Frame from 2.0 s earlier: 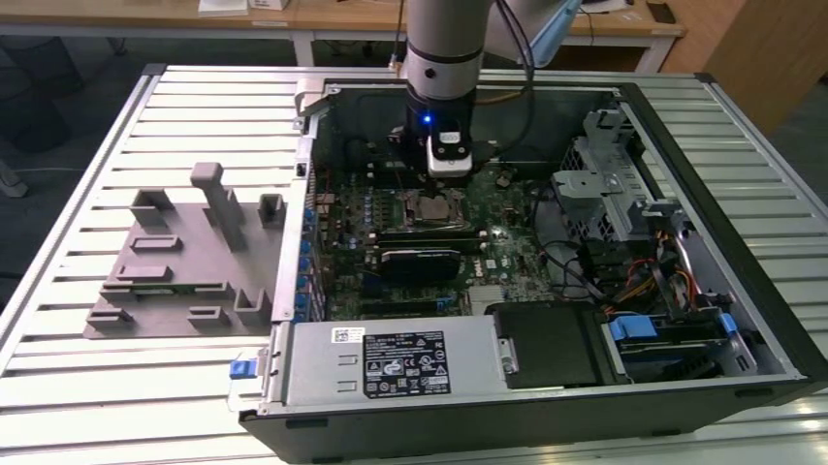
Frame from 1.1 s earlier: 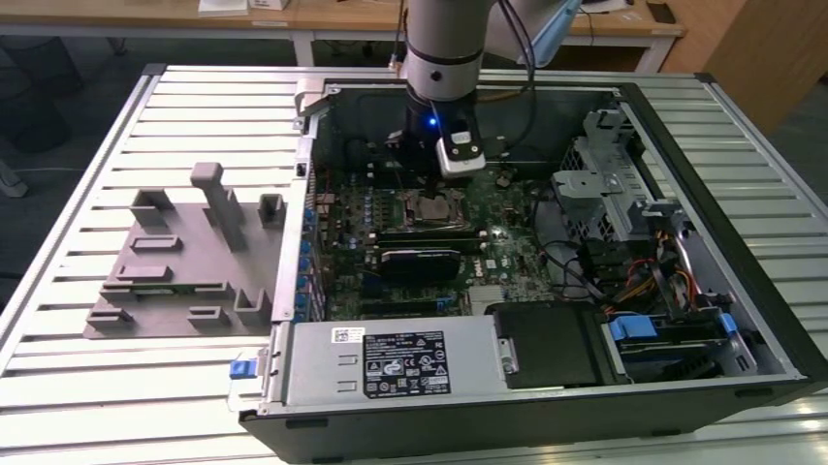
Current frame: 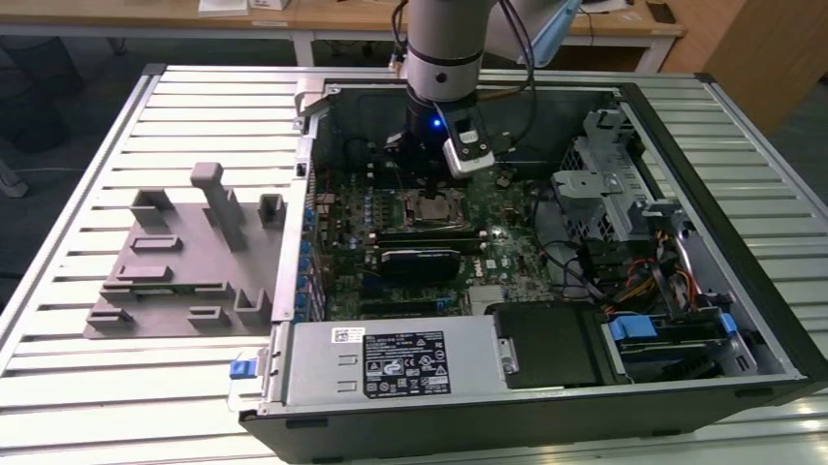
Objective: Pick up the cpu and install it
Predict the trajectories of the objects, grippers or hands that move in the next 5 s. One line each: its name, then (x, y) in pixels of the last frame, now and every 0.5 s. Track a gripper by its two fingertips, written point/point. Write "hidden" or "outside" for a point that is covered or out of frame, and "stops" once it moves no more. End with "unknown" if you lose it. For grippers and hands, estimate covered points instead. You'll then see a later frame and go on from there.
gripper: (430, 200)/(430, 200) (430, 200)/(430, 200) (429, 201)/(429, 201) (429, 202)/(428, 202) (428, 204)/(428, 204) (423, 205)/(423, 205) (418, 207)/(418, 207) (416, 208)/(415, 208) stops

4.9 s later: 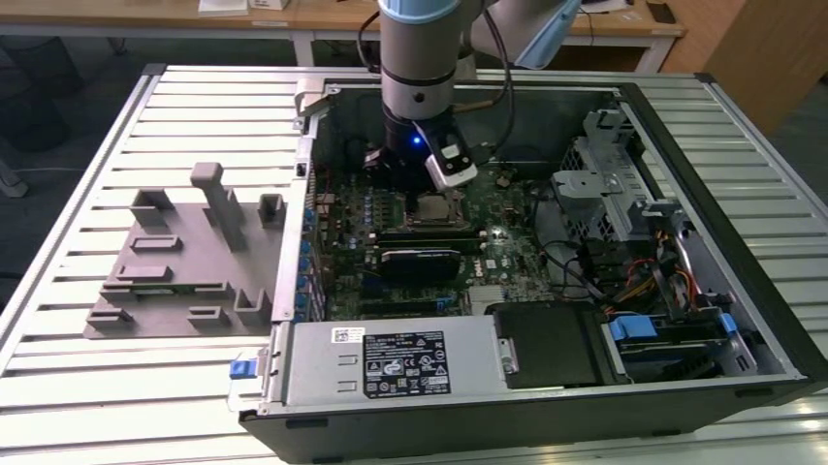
gripper: (411, 212)/(410, 212) (412, 212)/(411, 212) (414, 212)/(413, 212) (416, 212)/(416, 212) (417, 212)/(416, 212) (417, 208)/(417, 208) (418, 203)/(417, 203) (418, 202)/(417, 202) (426, 201)/(425, 201) (435, 201)/(435, 201) (436, 199)/(435, 199)

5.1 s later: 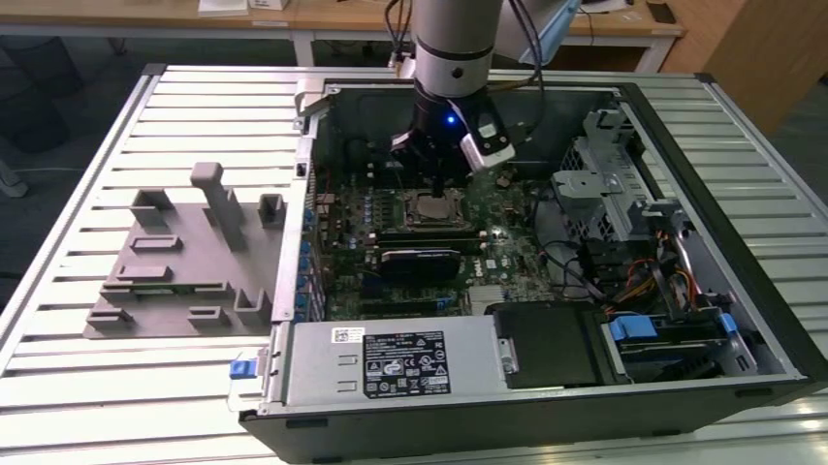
gripper: (436, 199)/(435, 199) (436, 198)/(436, 198) (436, 197)/(436, 197) (436, 197)/(436, 197) (435, 196)/(435, 196) (432, 196)/(432, 196) (428, 196)/(427, 196) (420, 196)/(420, 196) stops

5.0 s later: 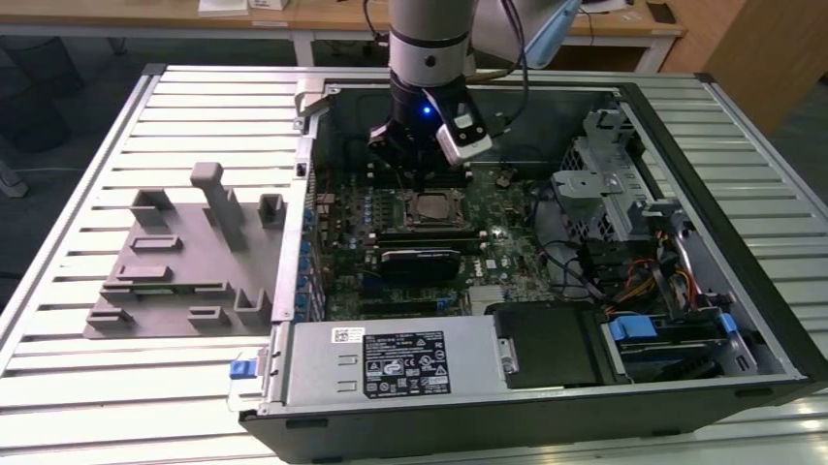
gripper: (418, 193)/(418, 193) (417, 193)/(417, 193) (412, 193)/(412, 193) (406, 193)/(405, 193) (398, 193)/(397, 193) (389, 193)/(388, 193) (382, 190)/(381, 190) (381, 185)/(381, 184) (381, 179)/(381, 179) (381, 172)/(381, 172) (381, 166)/(381, 166)

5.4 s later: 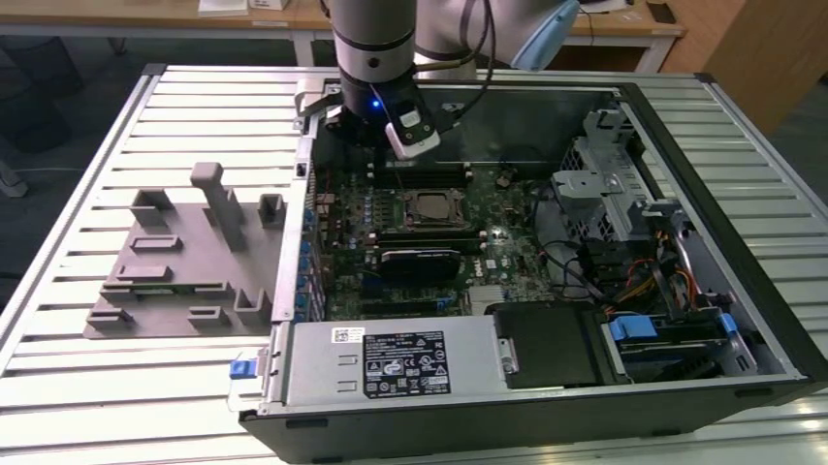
metal CPU socket lever: (393, 177) (395, 176) (401, 174) (408, 173) (414, 176) (420, 179) stops
gripper: (381, 165)/(381, 165) (384, 165)/(384, 165) (393, 165)/(393, 165) (404, 165)/(403, 165) (413, 165)/(412, 165) (423, 164)/(423, 164) (433, 164)/(432, 164) (434, 164)/(434, 164) (435, 165)/(434, 165) (438, 169)/(437, 169) (440, 172)/(439, 172)

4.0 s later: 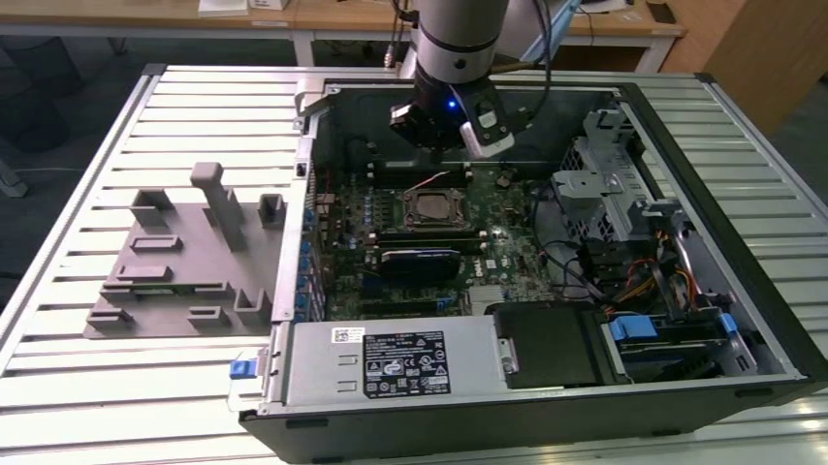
gripper: (435, 165)/(434, 165) (438, 169)/(437, 169) (440, 172)/(439, 172) (440, 176)/(440, 175) (440, 178)/(440, 178) (440, 180)/(440, 180) stops

